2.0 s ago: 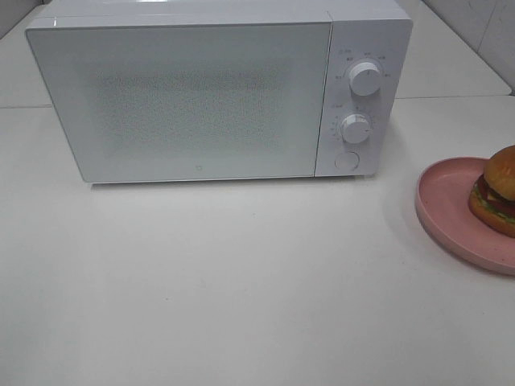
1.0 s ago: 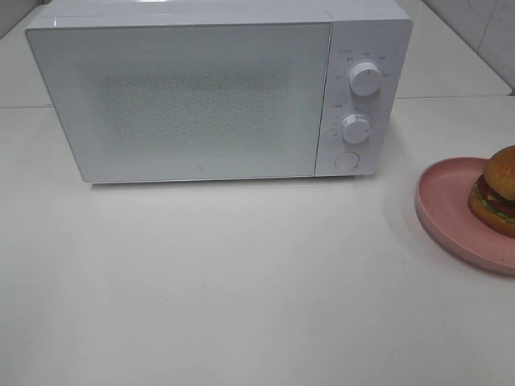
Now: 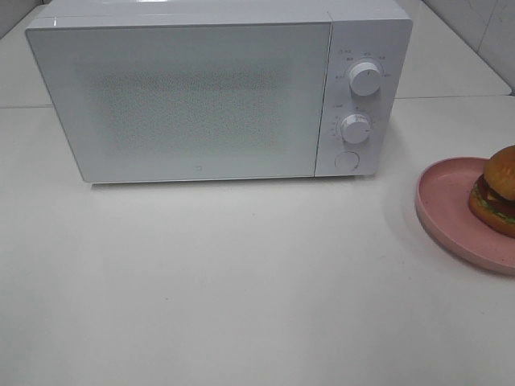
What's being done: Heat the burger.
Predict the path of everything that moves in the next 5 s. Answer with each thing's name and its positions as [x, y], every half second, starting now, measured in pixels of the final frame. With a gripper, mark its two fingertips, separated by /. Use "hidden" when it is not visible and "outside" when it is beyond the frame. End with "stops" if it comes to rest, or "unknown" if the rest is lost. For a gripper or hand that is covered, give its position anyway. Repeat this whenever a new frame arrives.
right gripper: outside outside [511, 111]/[513, 106] [406, 139]/[408, 134] [339, 172]/[341, 167] [331, 175]/[333, 170] [337, 171]/[337, 167] [342, 168]/[342, 164] [338, 164]/[338, 160] [334, 167]/[333, 163] [334, 168]/[333, 164]

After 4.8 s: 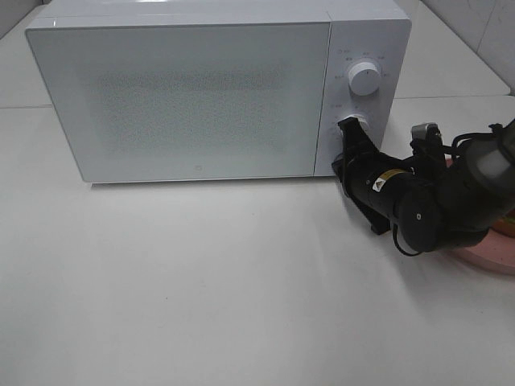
white microwave door: [190, 101] [190, 101] [190, 101] [190, 101] [190, 101] [187, 110] [156, 150] [121, 175] [112, 180] stops
right gripper: [334, 167]/[333, 163] [334, 168]/[333, 164] [335, 167]/[334, 163] [336, 165]/[335, 161] [337, 164]/[336, 160] [337, 165]/[336, 161] [343, 159]/[342, 155] [345, 158]/[345, 153] [327, 168]/[328, 163] [325, 181]/[327, 177] [346, 202]/[348, 197]

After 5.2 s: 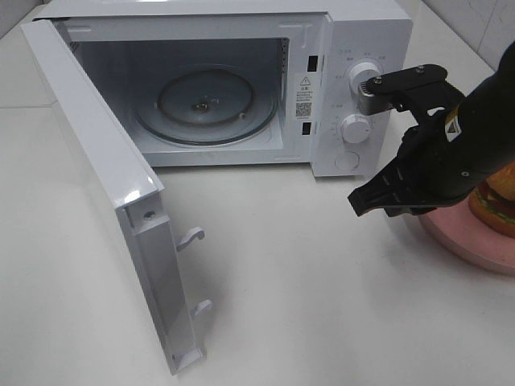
pink plate: [496, 216] [496, 216] [496, 216] [496, 216] [496, 216] [496, 216] [492, 215] [489, 214] [486, 214] [437, 222] [387, 231]
burger: [509, 191] [509, 191] [509, 191] [509, 191] [509, 191] [509, 191] [507, 190] [504, 189] [501, 188] [442, 192] [383, 195]
right gripper: [352, 206]/[355, 201] [375, 233]/[364, 206] [402, 240]/[414, 201] [417, 248]/[451, 211] [418, 237]/[451, 208] [426, 241]/[443, 224] [432, 245]/[446, 229] [437, 249]/[449, 234] [443, 253]/[451, 240] [420, 268]/[425, 253] [397, 283]/[398, 267]

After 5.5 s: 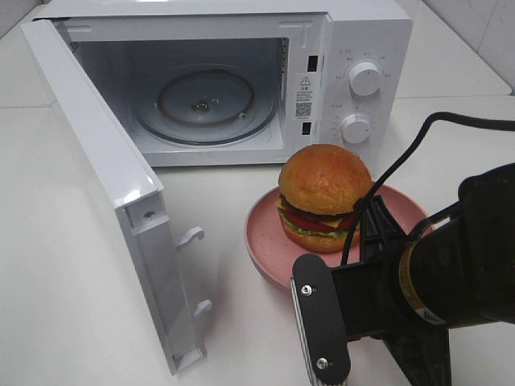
pink plate: [338, 240] [291, 232] [288, 199] [284, 175] [269, 180] [276, 184] [286, 207] [262, 189] [229, 159] [210, 141] [215, 120]
burger: [323, 199] [275, 187] [278, 154] [274, 131] [258, 140] [265, 146] [274, 168] [250, 153] [218, 126] [203, 110] [212, 92]
right gripper: [373, 298]/[372, 281] [336, 295]/[335, 277] [337, 254]/[336, 238] [336, 226]/[335, 211] [316, 226]/[315, 211] [316, 232]/[314, 218] [324, 258]/[323, 243] [298, 238]/[296, 223] [264, 205]/[262, 190] [237, 182]/[236, 167] [227, 155]/[227, 142]

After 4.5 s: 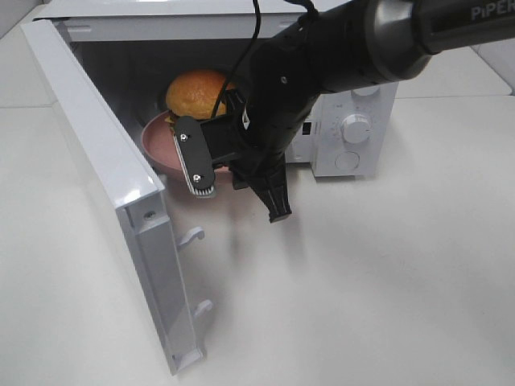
pink plate: [210, 141] [215, 120] [216, 118] [215, 124] [215, 126] stops
burger: [203, 110] [212, 92] [213, 89] [211, 93] [211, 96] stops
right gripper: [237, 182]/[236, 167] [227, 155]/[227, 142] [219, 154]/[221, 141] [214, 159]/[225, 144] [215, 167]/[242, 143] [216, 175]/[258, 142] [227, 167]/[277, 138] [256, 187]/[307, 155] [286, 132]/[341, 113] outside outside

